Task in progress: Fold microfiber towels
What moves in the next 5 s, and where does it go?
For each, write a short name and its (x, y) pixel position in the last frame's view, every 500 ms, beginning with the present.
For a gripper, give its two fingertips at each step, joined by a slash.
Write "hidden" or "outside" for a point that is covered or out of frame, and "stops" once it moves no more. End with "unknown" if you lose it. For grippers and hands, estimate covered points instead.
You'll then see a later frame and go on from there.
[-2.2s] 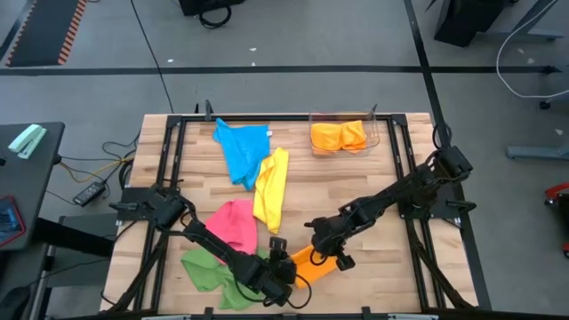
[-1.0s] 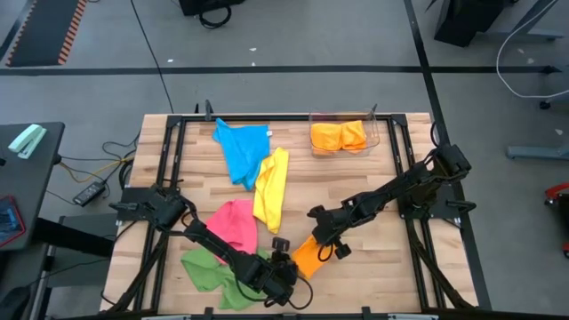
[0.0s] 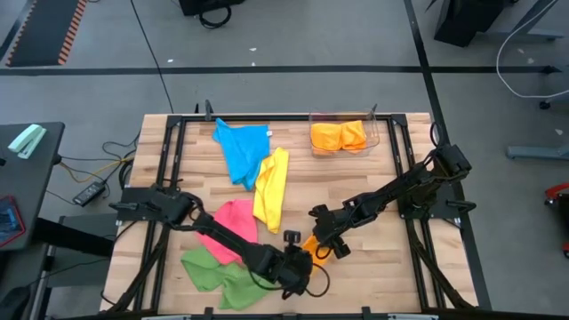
robot's left gripper: (304, 255)/(304, 259) (300, 259)/(300, 261) (298, 259)/(298, 261) (303, 261)/(302, 263) (296, 262)/(296, 263) (296, 267)/(296, 268) (315, 253)/(316, 261) (306, 265)/(306, 279) (293, 286)/(291, 297) (292, 275)/(287, 284) (298, 257)/(289, 265)

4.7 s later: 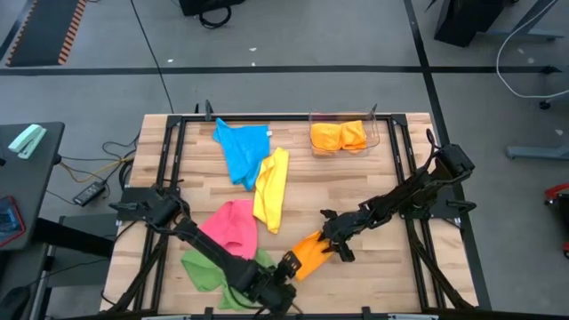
orange microfiber towel: (309, 255) (309, 254) (309, 254) (310, 251) (312, 247) (317, 245) (319, 244) (321, 243) (323, 241) (327, 237) (330, 234)
robot's left gripper: (296, 267)/(288, 276) (297, 258)/(288, 264) (295, 252)/(289, 257) (292, 257)/(291, 258) (298, 253)/(298, 255) (303, 247)/(303, 249) (305, 247)/(305, 250) (304, 248)/(303, 255) (313, 227)/(314, 245) (320, 219)/(323, 238) (324, 222)/(326, 242)
robot's right gripper: (323, 251)/(319, 239) (321, 250)/(318, 238) (320, 250)/(317, 238) (321, 243)/(318, 230) (324, 258)/(320, 241) (322, 258)/(319, 240) (313, 250)/(312, 235) (315, 245)/(314, 241) (327, 239)/(327, 238) (327, 238)/(327, 236) (326, 232)/(326, 230)

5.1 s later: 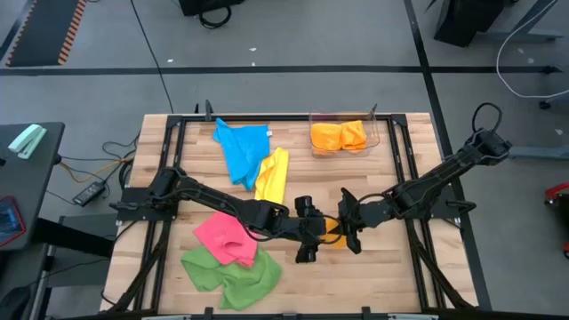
orange microfiber towel: (331, 234) (331, 234) (331, 232) (328, 227) (327, 213) (331, 179) (334, 145) (342, 127) (345, 125) (349, 129) (355, 131)
robot's left gripper: (323, 220)/(325, 240) (323, 228)/(323, 230) (320, 228)/(320, 229) (317, 218)/(317, 220) (309, 198)/(309, 209) (303, 199)/(303, 210) (301, 203)/(300, 209) (293, 193)/(292, 197) (289, 189)/(288, 192) stops
robot's right gripper: (326, 232)/(326, 230) (330, 236)/(329, 231) (329, 241)/(326, 226) (325, 230)/(324, 225) (327, 215)/(327, 214) (335, 179)/(335, 178) (335, 145)/(335, 144) (341, 124)/(341, 124) (349, 125)/(350, 125) (351, 128)/(352, 128) (355, 134)/(362, 132)

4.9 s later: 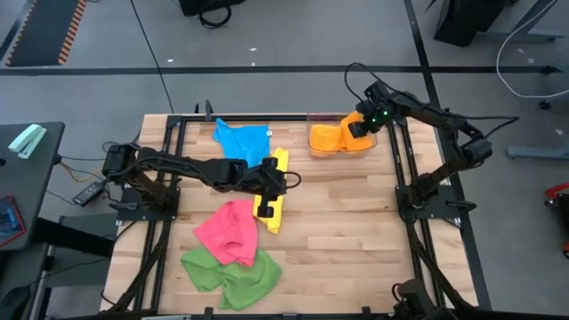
orange microfiber towel: (356, 131) (355, 132) (346, 124) (340, 124) (346, 125) (349, 127) (344, 127) (346, 128) (351, 129) (356, 130) (359, 132)
robot's right gripper: (353, 135)/(360, 133) (352, 135)/(353, 134) (347, 122)/(347, 121) (343, 123)/(343, 122) (348, 123)/(348, 123) (351, 123)/(351, 123) (348, 121)/(349, 121) (344, 128)/(344, 128) (348, 133)/(349, 133) (355, 130)/(356, 130) (359, 135)/(365, 133)

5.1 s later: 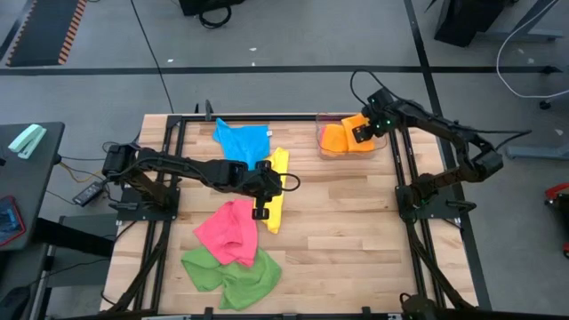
robot's left gripper: (278, 193)/(278, 195) (276, 194)/(276, 195) (278, 193)/(278, 194) (277, 193)/(277, 194) (278, 193)/(278, 194) (277, 193)/(277, 194) (277, 192)/(277, 194) (277, 192)/(277, 192) (267, 194)/(267, 197) (264, 181)/(265, 184) (266, 168)/(268, 172)
robot's right gripper: (360, 136)/(368, 133) (357, 128)/(367, 122) (357, 138)/(365, 131) (358, 133)/(367, 126) (356, 153)/(365, 146) (356, 137)/(365, 130) (352, 139)/(359, 134) (347, 134)/(353, 128) (336, 157)/(340, 149) (321, 185)/(322, 176) (319, 197)/(319, 187)

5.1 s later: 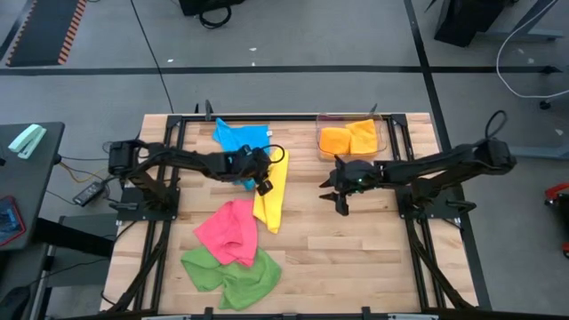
yellow microfiber towel: (271, 189) (271, 189) (271, 189) (271, 189) (276, 195) (276, 196) (276, 196) (276, 196) (278, 196) (284, 194) (287, 194)
robot's left gripper: (266, 166)/(269, 171) (266, 166)/(270, 174) (269, 168)/(269, 169) (278, 171)/(278, 171) (292, 189)/(292, 189) (294, 189)/(295, 189) (295, 188)/(295, 189) (295, 189)/(295, 189) (294, 189)/(295, 194) (281, 208)/(283, 216) (274, 230)/(275, 239)
robot's right gripper: (319, 197)/(319, 187) (318, 198)/(318, 188) (318, 198)/(318, 188) (319, 198)/(319, 188) (314, 194)/(314, 183) (301, 188)/(303, 178) (299, 189)/(299, 182) (299, 182)/(299, 181) (305, 179)/(305, 179) (319, 180)/(319, 180) (319, 182)/(319, 181)

